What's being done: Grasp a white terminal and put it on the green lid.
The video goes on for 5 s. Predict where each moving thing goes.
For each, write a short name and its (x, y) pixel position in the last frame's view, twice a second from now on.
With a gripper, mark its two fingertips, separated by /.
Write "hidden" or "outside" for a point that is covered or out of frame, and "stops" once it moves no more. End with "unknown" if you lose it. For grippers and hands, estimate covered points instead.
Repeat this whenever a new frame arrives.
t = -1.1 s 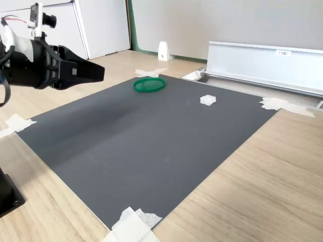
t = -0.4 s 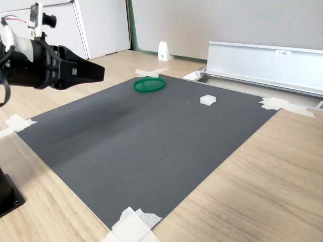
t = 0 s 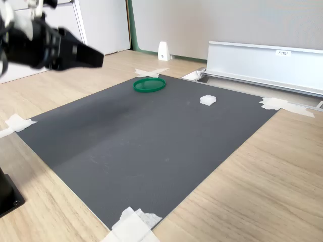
white terminal block: (208, 100) (208, 100) (208, 100) (208, 100) (208, 100) (208, 100) (208, 100) (208, 100) (206, 92) (189, 79) (157, 71)
gripper: (99, 63)/(99, 63) (125, 38)/(125, 38) (161, 31)/(164, 31) (180, 16)/(218, 18) (192, 46)/(225, 54) (198, 73)/(229, 82) (197, 86)/(226, 95) (196, 97)/(224, 106) (202, 100)/(216, 104) (175, 63)/(189, 63) (140, 63)/(154, 61)

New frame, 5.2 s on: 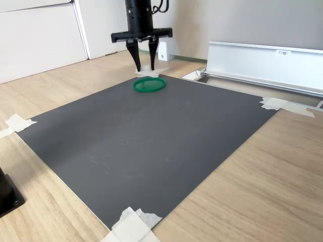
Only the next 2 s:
white terminal block: (146, 68) (149, 81) stops
gripper: (142, 71)/(155, 70) (144, 81)/(157, 80) (137, 55)/(164, 51) outside outside

